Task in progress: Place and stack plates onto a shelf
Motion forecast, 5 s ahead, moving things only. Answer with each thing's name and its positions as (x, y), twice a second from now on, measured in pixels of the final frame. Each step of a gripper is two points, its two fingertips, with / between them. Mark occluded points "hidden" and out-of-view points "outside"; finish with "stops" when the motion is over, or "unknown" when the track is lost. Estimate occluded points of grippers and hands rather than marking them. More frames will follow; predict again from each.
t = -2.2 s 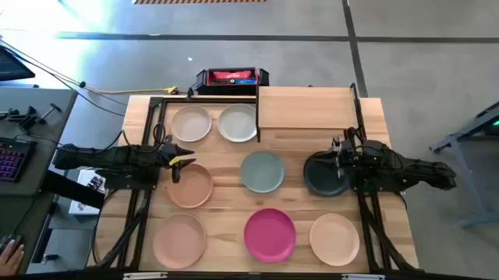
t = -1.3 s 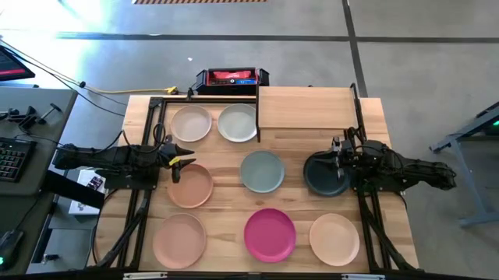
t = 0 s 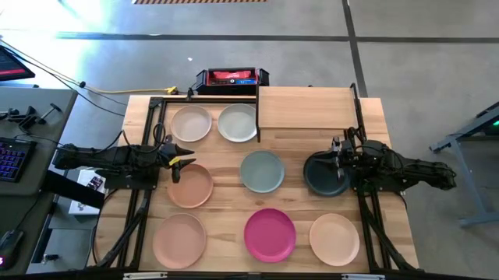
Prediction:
robot's left gripper: (194, 153)/(196, 159) (195, 152)/(197, 157) (192, 137)/(193, 141) (182, 122)/(183, 125) (167, 110)/(167, 113) (157, 100)/(158, 104) (167, 105)/(168, 112) (181, 117)/(183, 123) (184, 121)/(185, 127) (187, 127)/(188, 133) (187, 127)/(188, 133)
robot's right gripper: (314, 161)/(313, 157) (314, 161)/(313, 157) (314, 160)/(313, 157) (314, 157)/(314, 155) (325, 142)/(324, 140) (331, 130)/(331, 127) (308, 139)/(308, 137) (290, 169)/(293, 169) (291, 201)/(295, 200) (305, 197)/(309, 195) (307, 194)/(310, 192)

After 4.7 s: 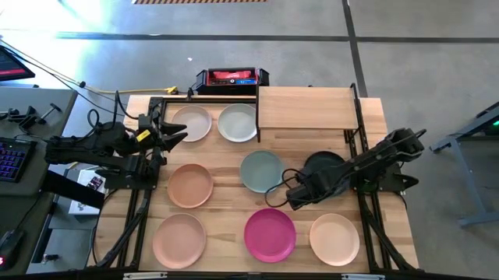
dark teal plate: (327, 173) (327, 173) (327, 173) (327, 173) (327, 173) (331, 176) (322, 181) (308, 165) (299, 143) (308, 118) (324, 107)
robot's left gripper: (187, 127)/(188, 133) (187, 127)/(188, 133) (187, 127)/(188, 133) (187, 127)/(188, 133) (187, 127)/(188, 133) (187, 127)/(188, 133) (188, 128)/(189, 134) (188, 128)/(189, 134) (188, 128)/(189, 135) (187, 124)/(189, 130) (181, 114)/(185, 119)
robot's right gripper: (306, 196)/(310, 194) (307, 193)/(311, 191) (309, 189)/(312, 187) (306, 185)/(310, 183) (308, 188)/(311, 186) (313, 190)/(313, 190) (305, 191)/(305, 191) (294, 182)/(294, 182) (284, 157)/(284, 157) (291, 135)/(291, 135) (315, 125)/(315, 125)

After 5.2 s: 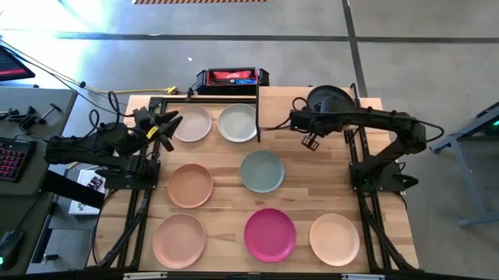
robot's left gripper: (179, 112)/(183, 117) (179, 111)/(183, 116) (179, 111)/(183, 116) (177, 110)/(182, 114) (178, 110)/(182, 114) (178, 111)/(182, 115) (191, 129)/(193, 133) (205, 174)/(204, 179) (202, 199)/(200, 205) (201, 213)/(198, 219) (199, 217)/(196, 224)
robot's right gripper: (320, 125)/(320, 125) (315, 121)/(315, 121) (318, 120)/(318, 120) (319, 122)/(319, 122) (318, 124)/(320, 121) (315, 126)/(317, 123) (305, 144)/(308, 141) (294, 161)/(297, 159) (292, 180)/(296, 177) (292, 192)/(295, 189) (291, 192)/(295, 190)

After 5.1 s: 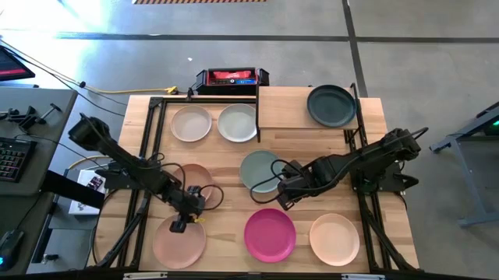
light pink plate: (179, 241) (180, 241) (184, 244) (195, 243) (211, 231) (238, 197) (243, 185) (247, 178) (249, 173) (250, 168) (251, 167)
robot's left gripper: (198, 217)/(196, 224) (198, 216)/(195, 223) (197, 219)/(197, 221) (201, 224)/(201, 224) (216, 204)/(216, 204) (233, 173)/(233, 173) (235, 162)/(235, 162) (237, 157)/(237, 157) (238, 151)/(238, 151) (240, 146)/(240, 146) (239, 144)/(240, 144)
robot's right gripper: (291, 192)/(295, 190) (291, 192)/(295, 190) (290, 193)/(294, 190) (287, 194)/(291, 191) (285, 192)/(289, 189) (284, 188)/(287, 185) (281, 178)/(285, 176) (279, 168)/(282, 165) (277, 160)/(283, 155) (271, 160)/(277, 155) (273, 157)/(274, 157)

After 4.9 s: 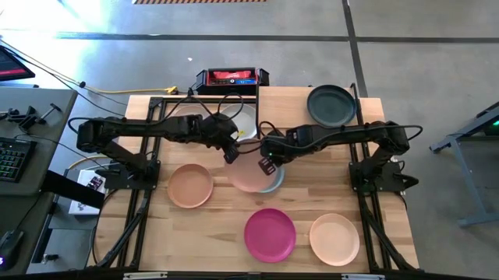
light pink plate: (251, 166) (254, 168) (263, 169) (286, 144) (308, 113) (321, 108) (329, 101) (333, 98) (333, 99) (333, 100) (331, 103)
robot's left gripper: (240, 144)/(240, 144) (240, 145)/(241, 147) (239, 143)/(241, 147) (245, 134)/(247, 137) (243, 124)/(246, 127) (240, 112)/(242, 116) (237, 97)/(239, 101) (233, 92)/(236, 96) stops
robot's right gripper: (273, 157)/(274, 157) (274, 156)/(274, 156) (282, 155)/(282, 155) (308, 130)/(308, 130) (333, 105)/(333, 105) (346, 106)/(346, 106) (355, 103)/(355, 103) stops

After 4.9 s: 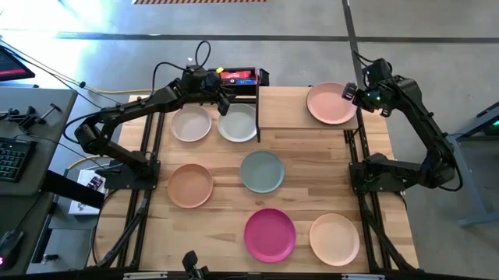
robot's left gripper: (233, 92)/(236, 95) (233, 92)/(236, 95) (236, 102)/(239, 106) (242, 126)/(244, 130) (231, 154)/(232, 159) (224, 177)/(224, 182) (220, 191)/(220, 197) stops
robot's right gripper: (354, 103)/(358, 105) (344, 109)/(348, 110) (330, 129)/(333, 130) (320, 144)/(324, 143) (304, 169)/(307, 168) (295, 198)/(298, 196) (290, 215)/(293, 213) (288, 220)/(291, 217) (287, 222)/(290, 220) (290, 223)/(290, 223) (293, 215)/(293, 215)

